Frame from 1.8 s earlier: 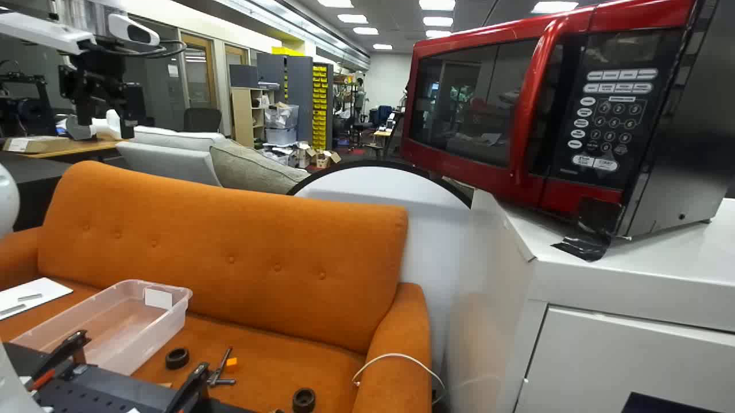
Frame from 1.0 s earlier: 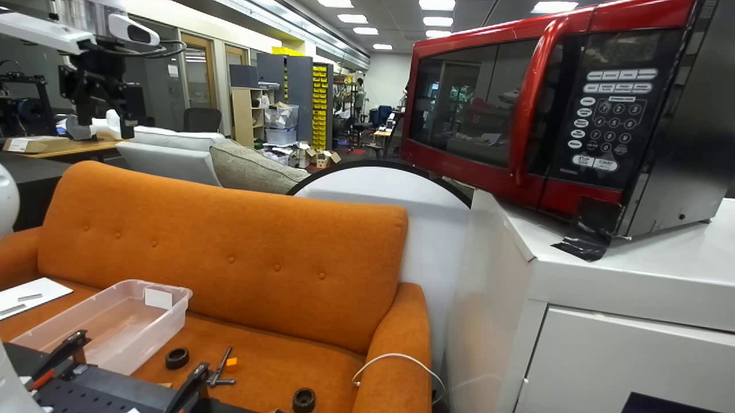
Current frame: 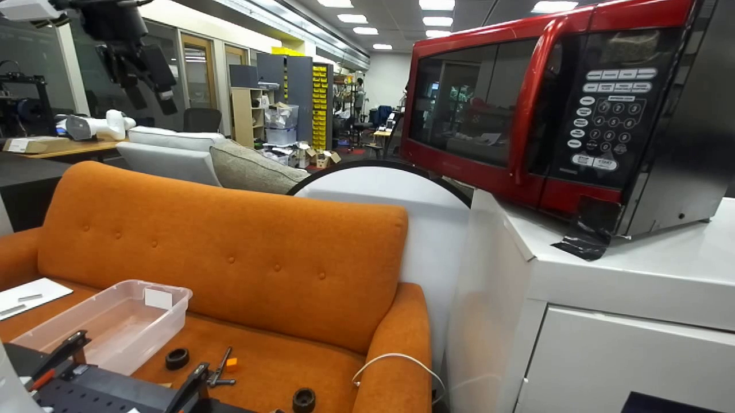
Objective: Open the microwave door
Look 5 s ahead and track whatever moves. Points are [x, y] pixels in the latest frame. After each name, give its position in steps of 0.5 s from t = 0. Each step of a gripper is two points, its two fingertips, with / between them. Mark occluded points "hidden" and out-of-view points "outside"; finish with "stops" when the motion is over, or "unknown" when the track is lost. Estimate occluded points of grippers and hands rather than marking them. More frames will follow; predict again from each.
gripper: [173, 112]/[145, 108] [172, 114]/[145, 110] [234, 112]/[220, 110] [266, 100]/[258, 99] [266, 101]/[259, 99] [313, 82]/[312, 80] [367, 73]/[375, 69] [366, 73]/[375, 68] [394, 72]/[398, 70] [473, 55]/[459, 59] [476, 55]/[461, 59]

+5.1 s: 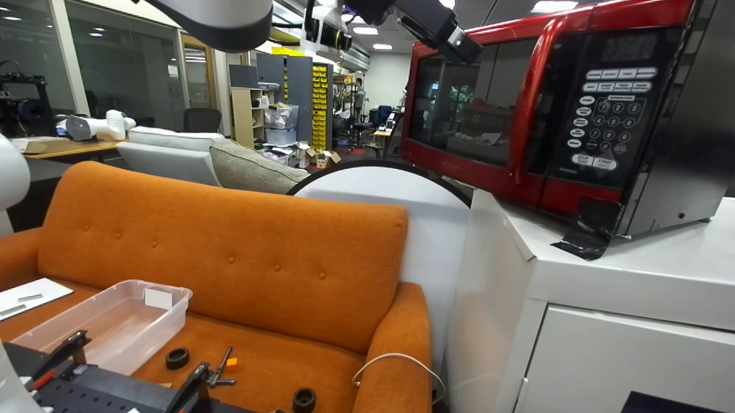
gripper: [476, 55]/[461, 59] [478, 73]/[460, 76] [510, 82]/[476, 83] [511, 81]/[476, 83] [528, 79]/[490, 81] [525, 144]/[484, 139] [548, 117]/[499, 117] [555, 104]/[511, 105] [555, 106]/[537, 106] stops

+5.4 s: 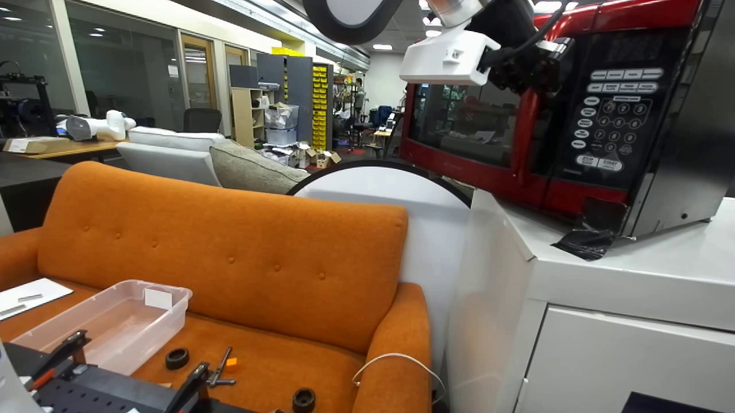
red microwave door: [487, 108] [482, 108] [476, 108] [469, 108] [456, 107] [442, 107] [431, 107] [443, 108] [454, 110] stops
gripper: [557, 106]/[539, 105] [557, 106]/[539, 105] [533, 101]/[514, 100] [515, 96]/[496, 95] [492, 91]/[475, 90] [450, 84]/[435, 84] [420, 66]/[400, 67] [422, 24]/[372, 33] stops

